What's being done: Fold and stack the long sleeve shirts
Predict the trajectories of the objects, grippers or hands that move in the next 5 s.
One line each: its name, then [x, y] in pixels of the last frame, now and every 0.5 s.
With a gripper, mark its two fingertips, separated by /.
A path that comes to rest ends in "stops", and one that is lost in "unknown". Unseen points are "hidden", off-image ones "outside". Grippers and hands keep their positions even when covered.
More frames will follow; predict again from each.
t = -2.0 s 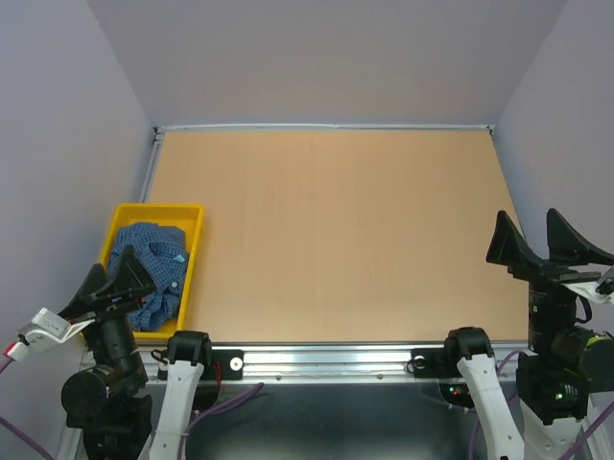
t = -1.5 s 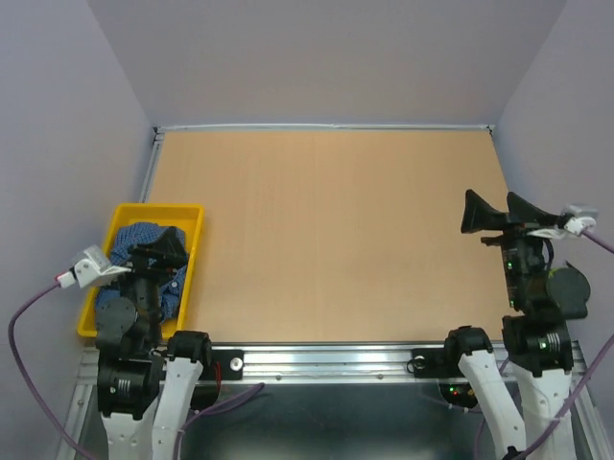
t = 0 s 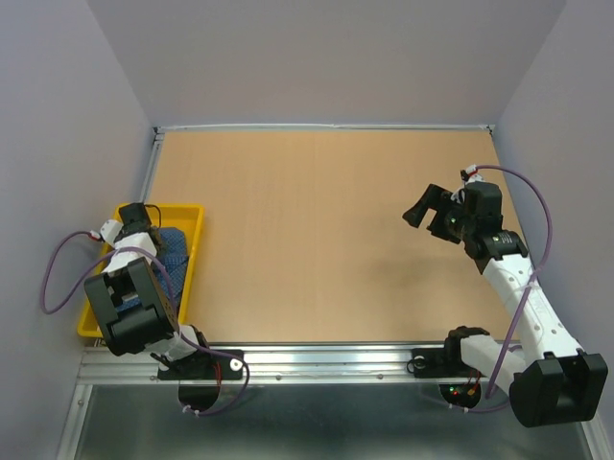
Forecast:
blue checked long sleeve shirt: [144, 275] [207, 188] [270, 102] [353, 195] [372, 229] [372, 229] [372, 229] [372, 229] [371, 219] [369, 210] [365, 229]
robot's left gripper: [148, 274]/[157, 259] [139, 214]/[139, 214] [230, 68]/[232, 67] [342, 142]/[369, 149] [277, 227]/[307, 225] [296, 260]/[322, 255] [324, 244]/[346, 242] [322, 252]/[326, 252] [297, 221]/[297, 221] [279, 158]/[279, 158] [269, 230]/[269, 230]
robot's right gripper: [404, 214]/[429, 225] [403, 212]/[427, 222] [409, 204]/[432, 213] [426, 199]/[452, 205] [408, 205]/[433, 212] [398, 229]/[422, 239] [393, 237]/[419, 244] [381, 247]/[402, 252] [398, 221]/[398, 221] [390, 201]/[407, 195] [379, 227]/[402, 224]

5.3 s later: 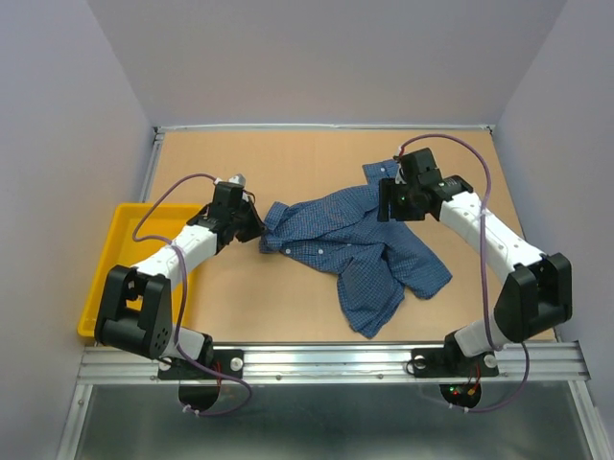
blue checked long sleeve shirt: [362, 242] [362, 242] [362, 241] [352, 198] [353, 103] [341, 156] [329, 209] [321, 244] stops
robot's left gripper: [267, 231]/[267, 231] [266, 230]/[266, 230] [264, 223]/[264, 223] [259, 118]/[259, 118] [239, 47]/[239, 47] [228, 203]/[228, 203] [205, 245]/[226, 230] [226, 226]/[250, 215] [268, 165]/[295, 164] [288, 166]/[313, 171] [289, 169]/[313, 174]
robot's right gripper: [381, 217]/[401, 217] [387, 190]/[411, 205] [396, 194]/[399, 195] [430, 92]/[430, 92] [485, 6]/[485, 6] [426, 181]/[426, 181] [417, 216]/[436, 228] [412, 211]/[429, 222] [407, 186]/[422, 197] [406, 186]/[408, 187] [415, 196]/[415, 196]

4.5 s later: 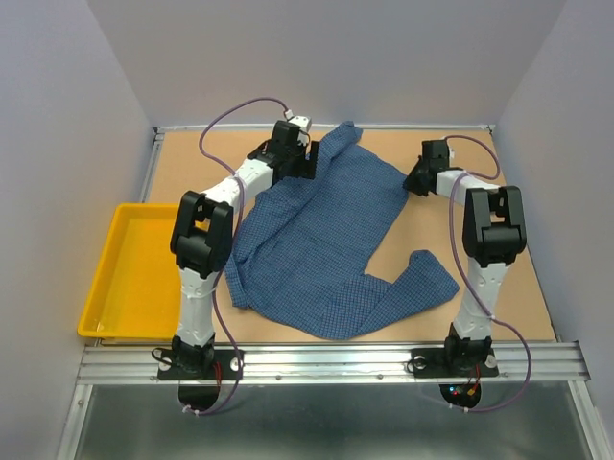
blue checked long sleeve shirt: [321, 244] [323, 245] [330, 247] [336, 249] [340, 237] [341, 233] [341, 233] [329, 256] [327, 262] stops
robot's left gripper: [288, 167]/[313, 171] [289, 169]/[313, 174] [309, 178]/[310, 179] [302, 173]/[302, 173] [237, 125]/[258, 121] [256, 175]/[285, 169] [254, 241]/[277, 234] [239, 230]/[262, 222] [265, 214]/[290, 212] [260, 239]/[284, 236] [260, 240]/[284, 237]
robot's right gripper: [406, 186]/[408, 187] [415, 196]/[415, 196] [431, 211]/[431, 211] [441, 216]/[441, 216] [467, 219]/[471, 224] [410, 187]/[429, 195] [349, 256]/[366, 256] [299, 308]/[314, 302] [379, 195]/[388, 197] [399, 221]/[412, 224] [389, 233]/[405, 236]

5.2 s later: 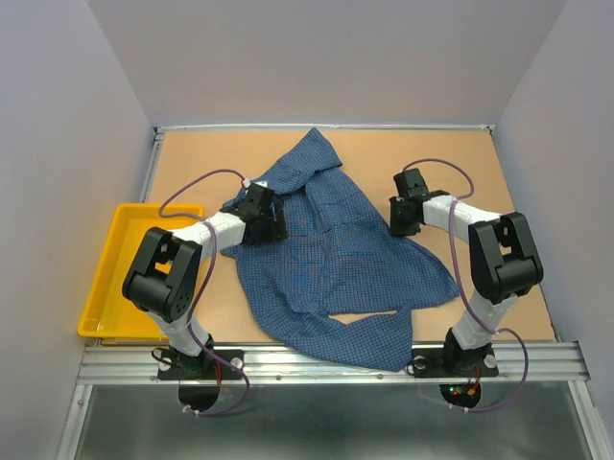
blue checked long sleeve shirt: [329, 263] [331, 252] [330, 250] [329, 253] [331, 253] [335, 251] [338, 247] [337, 242] [334, 240] stops
robot's left gripper: [260, 240]/[283, 237] [256, 239]/[277, 234] [251, 244]/[273, 239] [241, 246]/[265, 241] [243, 245]/[266, 240] [242, 244]/[266, 240] [245, 240]/[268, 235] [239, 242]/[265, 236] [235, 230]/[259, 223] [236, 227]/[260, 220] [245, 217]/[271, 211]
robot's right gripper: [391, 235]/[396, 235] [425, 188]/[425, 188] [420, 215]/[443, 223] [401, 176]/[421, 181] [363, 192]/[384, 190] [364, 196]/[366, 196] [391, 141]/[408, 137] [400, 177]/[429, 180] [400, 254]/[424, 264] [397, 281]/[420, 296] [403, 202]/[425, 213]

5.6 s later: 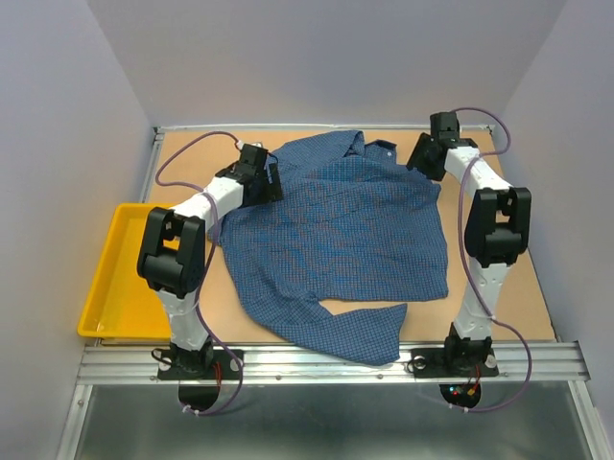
robot's left gripper: [253, 203]/[278, 199] [248, 223]/[273, 218] [245, 222]/[270, 216] [242, 206]/[268, 198] [262, 163]/[280, 158] [275, 174]/[289, 169] [250, 164]/[262, 155] [247, 169]/[268, 155] [261, 258]/[283, 250] [238, 265]/[259, 255] [233, 245]/[258, 235]
robot's right gripper: [409, 169]/[425, 176] [399, 167]/[414, 172] [404, 149]/[420, 156] [413, 146]/[432, 157] [395, 230]/[409, 240] [394, 248]/[408, 257] [408, 255]/[420, 267] [404, 243]/[421, 254] [395, 252]/[412, 260] [395, 259]/[412, 265] [394, 237]/[411, 243]

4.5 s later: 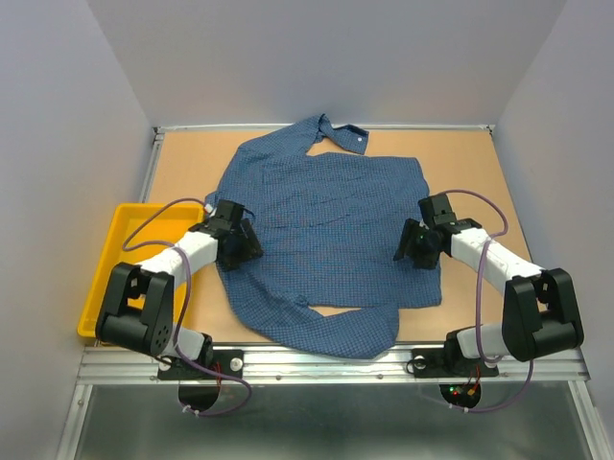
blue checked long sleeve shirt: [325, 238] [321, 241] [321, 241] [329, 220] [329, 220] [329, 220] [329, 220] [330, 220] [331, 221] [331, 215] [330, 208]
robot's left gripper: [238, 265]/[259, 255] [233, 245]/[258, 235] [243, 235]/[266, 227] [258, 210]/[281, 203] [229, 245]/[255, 232] [224, 279]/[245, 265] [234, 272]/[249, 261] [239, 268]/[252, 259] [245, 274]/[245, 274] [239, 270]/[239, 270] [244, 237]/[244, 237]
robot's right gripper: [395, 259]/[412, 265] [394, 237]/[411, 243] [405, 228]/[416, 231] [430, 199]/[441, 204] [435, 199]/[459, 215] [441, 257]/[460, 277] [427, 270]/[440, 288] [432, 273]/[434, 276] [439, 271]/[439, 271] [452, 246]/[452, 246] [449, 222]/[449, 222]

